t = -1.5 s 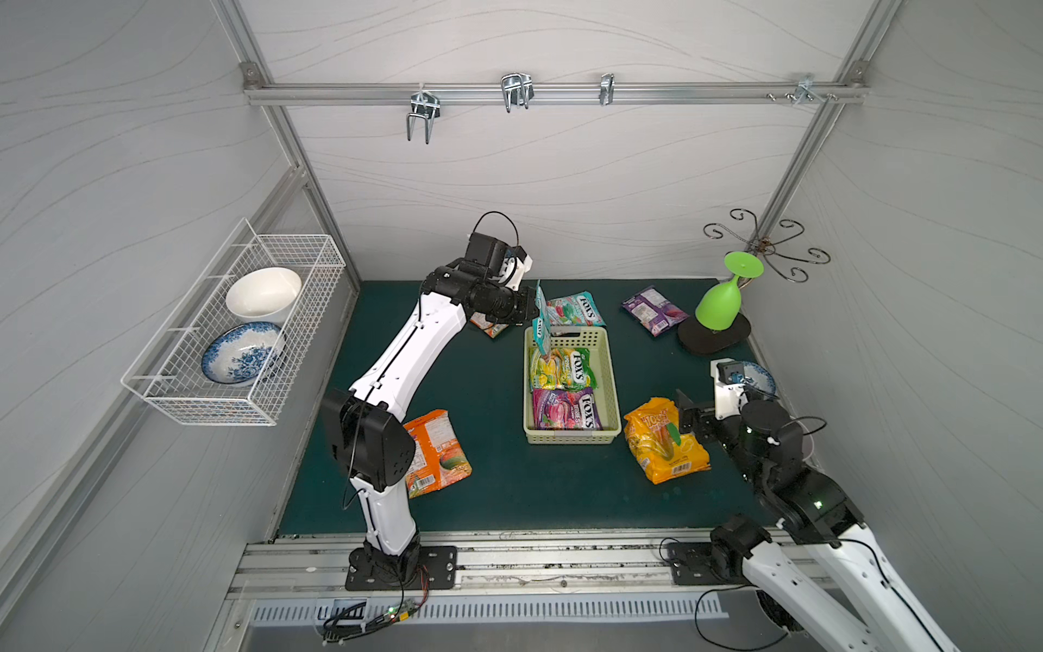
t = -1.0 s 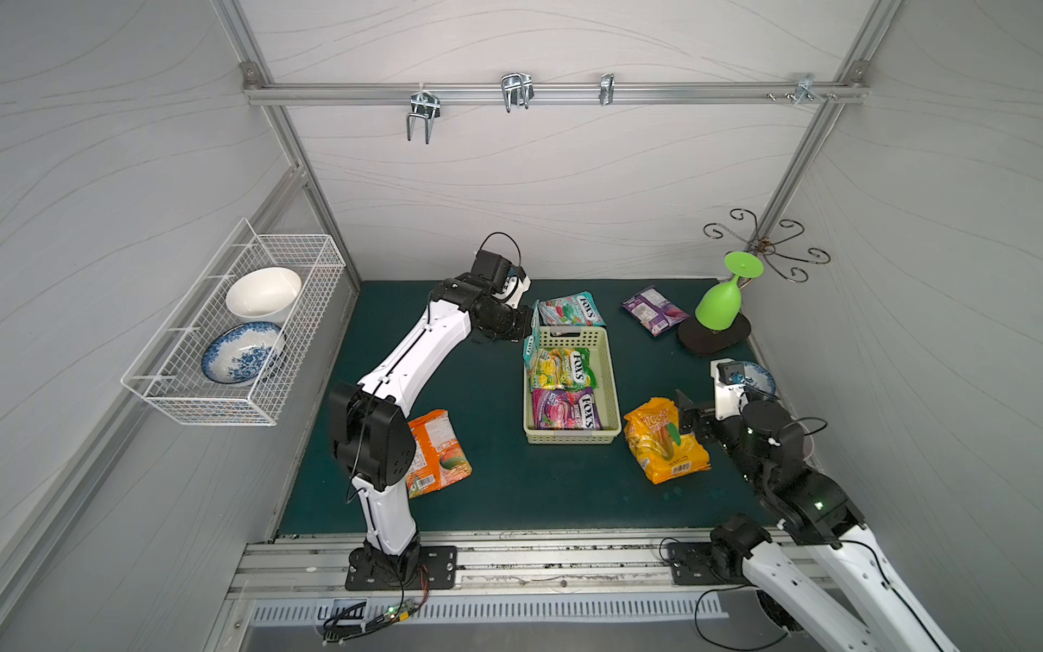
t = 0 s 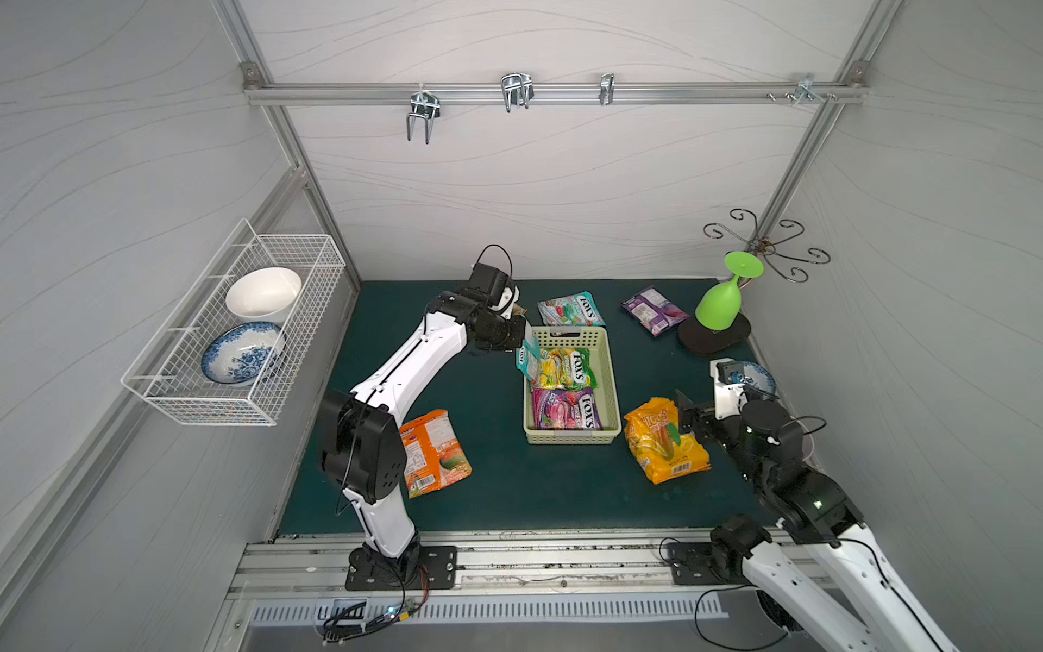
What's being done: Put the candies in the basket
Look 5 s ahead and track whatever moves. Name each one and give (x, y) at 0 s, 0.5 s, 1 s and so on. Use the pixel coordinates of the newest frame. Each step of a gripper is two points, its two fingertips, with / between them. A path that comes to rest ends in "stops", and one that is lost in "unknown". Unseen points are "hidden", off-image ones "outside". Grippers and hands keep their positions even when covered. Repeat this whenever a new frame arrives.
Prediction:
teal candy bag: (530, 352) (544, 357) (558, 363) stops
orange candy bag: (430, 453) (430, 453) (430, 453) (430, 453) (430, 453) (430, 453) (430, 453) (430, 453) (430, 453) (432, 448) (437, 420)
robot's left gripper: (522, 341)/(522, 341) (533, 336)/(538, 336) (555, 335)/(575, 337) (531, 332)/(560, 337) (488, 347)/(524, 356) (454, 356)/(490, 364) (445, 350)/(483, 356) stops
robot's right gripper: (675, 391)/(723, 380) (676, 390)/(724, 380) (676, 391)/(724, 380) (666, 389)/(713, 378) (609, 373)/(649, 358) (559, 365)/(591, 356) (542, 367)/(553, 364) (539, 364)/(545, 363) (545, 365)/(546, 365) (540, 361)/(540, 361) (531, 361)/(531, 361)

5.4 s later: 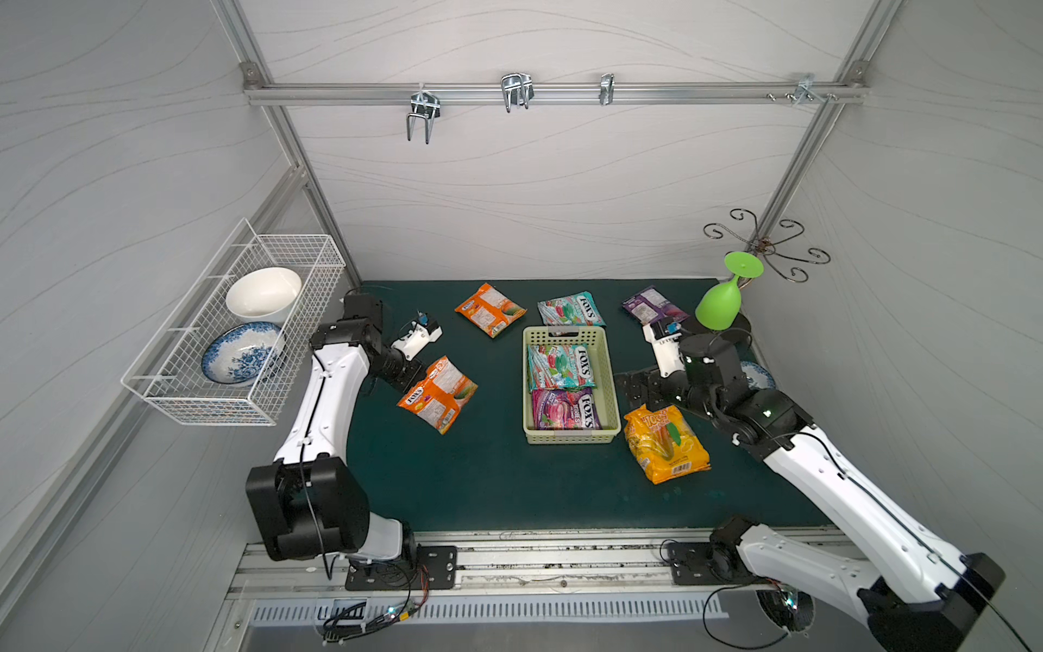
orange candy bag: (437, 394) (435, 370) (486, 370) (507, 375) (521, 393) (531, 388) (533, 393) (536, 390) (539, 391) (552, 380) (562, 373)
robot's left gripper: (444, 349)/(482, 355) (439, 348)/(476, 354) (434, 357)/(473, 370) (428, 386)/(463, 408) (413, 411)/(439, 429) (413, 417)/(427, 425) (417, 422)/(426, 427) (414, 415)/(425, 422) (419, 420)/(427, 425) (423, 405)/(423, 406) (433, 367)/(434, 368)
robot's right gripper: (529, 364)/(538, 363) (547, 354)/(557, 353) (543, 364)/(555, 362) (561, 347)/(587, 343) (596, 346)/(636, 340) (617, 358)/(660, 351) (624, 364)/(667, 355) (627, 369)/(669, 359) (627, 370)/(669, 359) (624, 372)/(665, 360) (606, 380)/(638, 362)

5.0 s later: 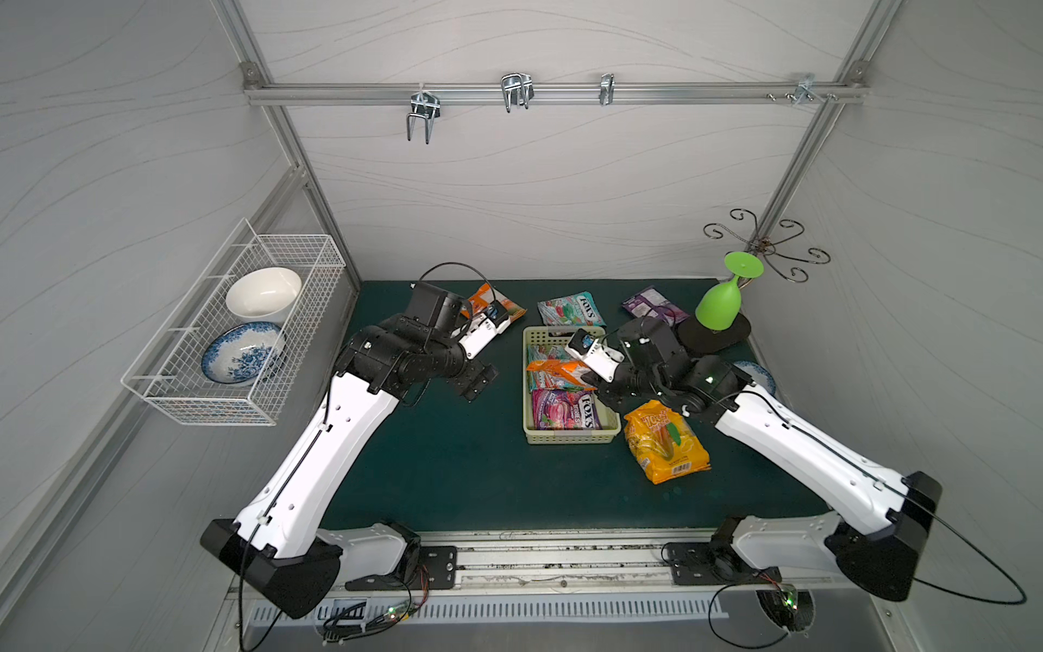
orange candy bag: (562, 373) (561, 386) (562, 389) (562, 392) (562, 394) (562, 398) (562, 399) (565, 406) stops
robot's left gripper: (433, 367)/(434, 368) (466, 352)/(466, 352) (508, 362)/(508, 362) (523, 368)/(523, 368) (522, 359)/(527, 374) (488, 347)/(508, 379) (448, 354)/(486, 376) (441, 353)/(481, 368) stops
robot's right gripper: (606, 380)/(638, 362) (580, 396)/(603, 368) (562, 389)/(580, 356) (550, 393)/(558, 364) (549, 390)/(550, 386) (578, 380)/(580, 375) (573, 385)/(575, 380) (569, 387)/(570, 382) (560, 386)/(561, 382) (555, 402)/(559, 387) (560, 402)/(569, 383)

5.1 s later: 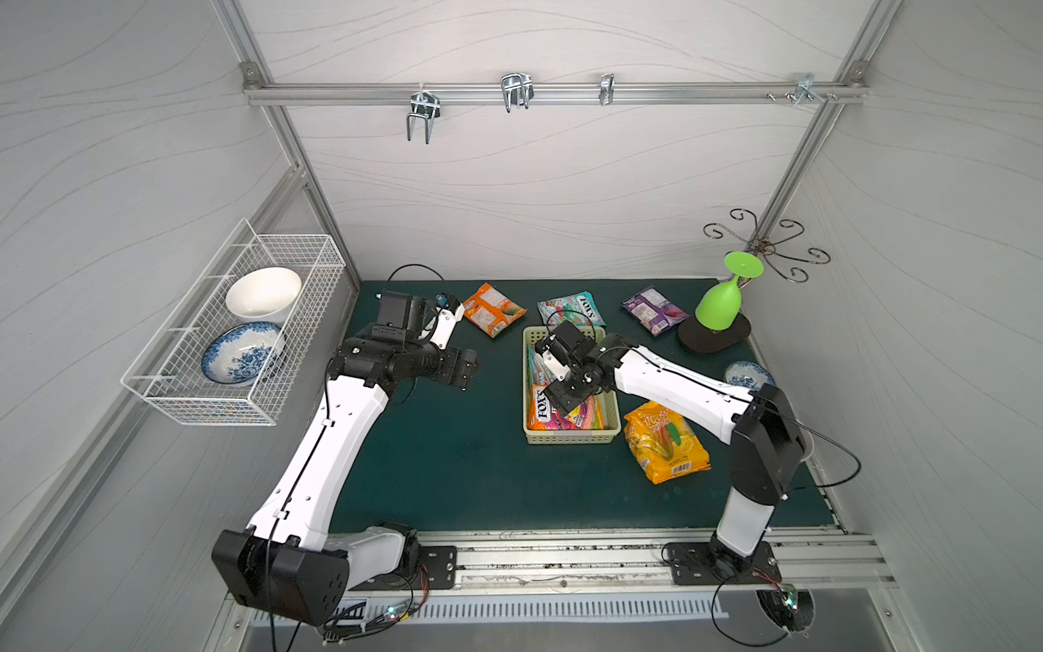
robot's left gripper: (440, 351)/(479, 366) (439, 351)/(479, 365) (440, 352)/(479, 365) (441, 353)/(480, 366) (441, 353)/(480, 365) (440, 355)/(479, 365) (441, 358)/(481, 362) (445, 359)/(482, 358) (454, 340)/(485, 342) (470, 332)/(495, 342) (487, 322)/(506, 333)
robot's right gripper: (564, 398)/(575, 380) (554, 402)/(573, 384) (546, 424)/(566, 403) (552, 418)/(573, 398) (546, 402)/(567, 391) (548, 407)/(569, 396) (569, 391)/(593, 380) (614, 381)/(644, 371) (654, 387)/(696, 378) (659, 397)/(702, 385) (659, 398)/(702, 386)

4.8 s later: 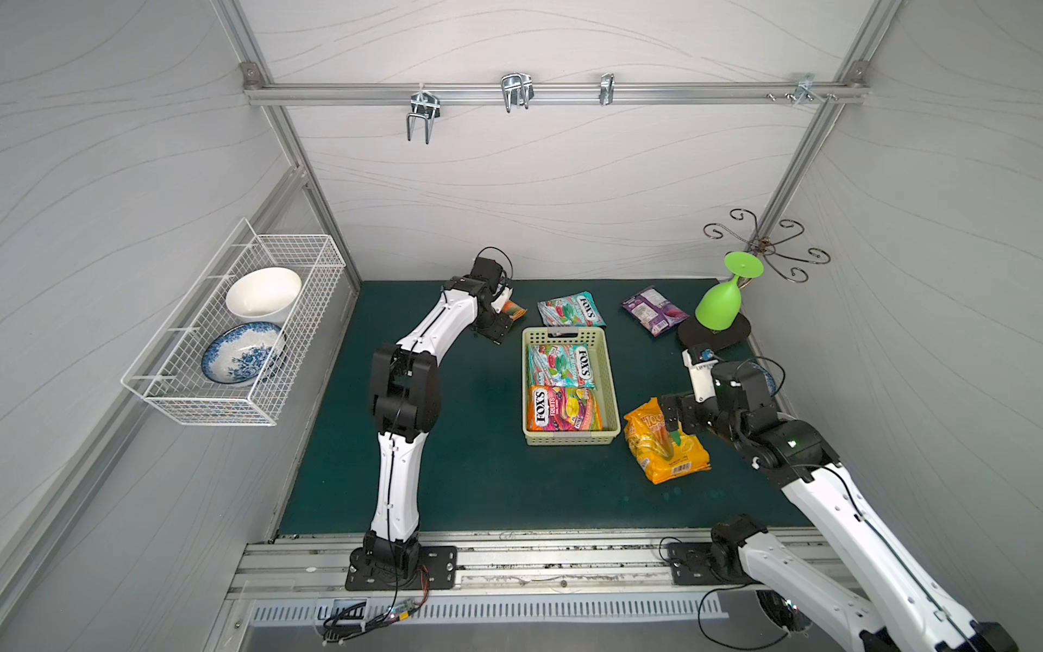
orange candy bag: (491, 310) (491, 310) (491, 309) (492, 307) (491, 318) (494, 322) (513, 330) (522, 347) (526, 354) (536, 353) (547, 350)
robot's left gripper: (482, 324)/(504, 335) (490, 325)/(507, 336) (496, 336)/(496, 336) (492, 323)/(492, 323) (485, 300)/(485, 300) (484, 291)/(484, 292) (496, 301)/(496, 301) (508, 321)/(509, 321) (512, 327)/(513, 329) (475, 321)/(506, 345) (455, 354)/(492, 372)
robot's right gripper: (659, 398)/(702, 386) (659, 397)/(701, 385) (659, 396)/(701, 383) (657, 396)/(699, 384) (653, 397)/(694, 383) (641, 398)/(676, 381) (577, 378)/(604, 351) (533, 356)/(558, 332) (525, 348)/(526, 347) (560, 337)/(562, 337) (576, 332)/(578, 333)

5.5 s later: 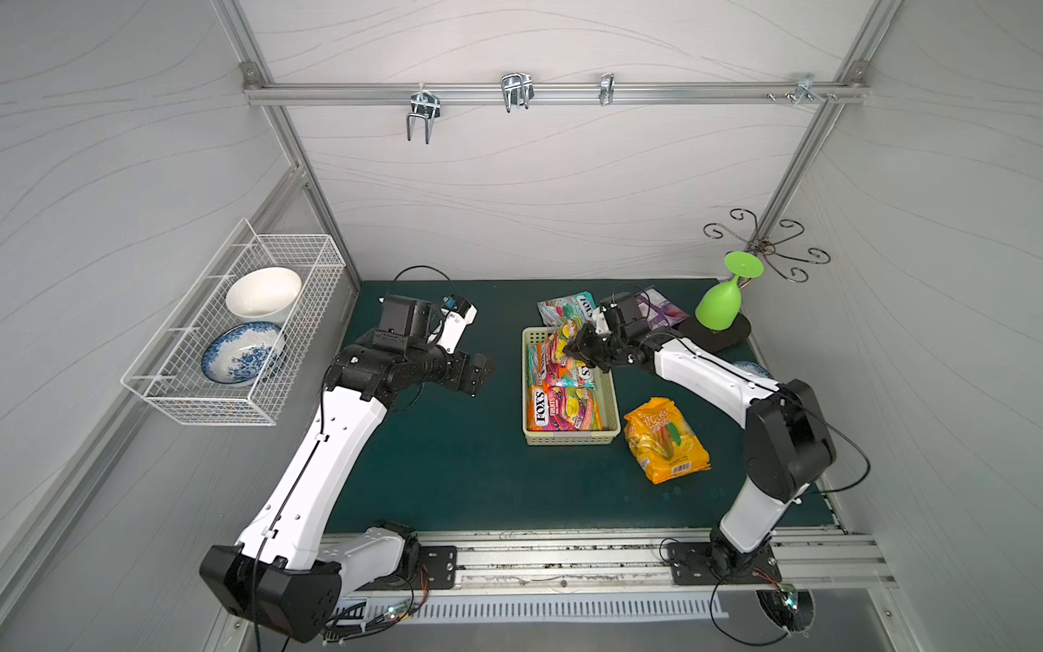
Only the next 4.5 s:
robot's right gripper: (564, 350)/(566, 351) (551, 347)/(554, 350) (562, 352)/(577, 361) (571, 350)/(604, 357) (544, 359)/(580, 351) (562, 388)/(592, 365) (572, 382)/(599, 357) (574, 379)/(599, 351) (571, 391)/(595, 361) (580, 386)/(602, 356)

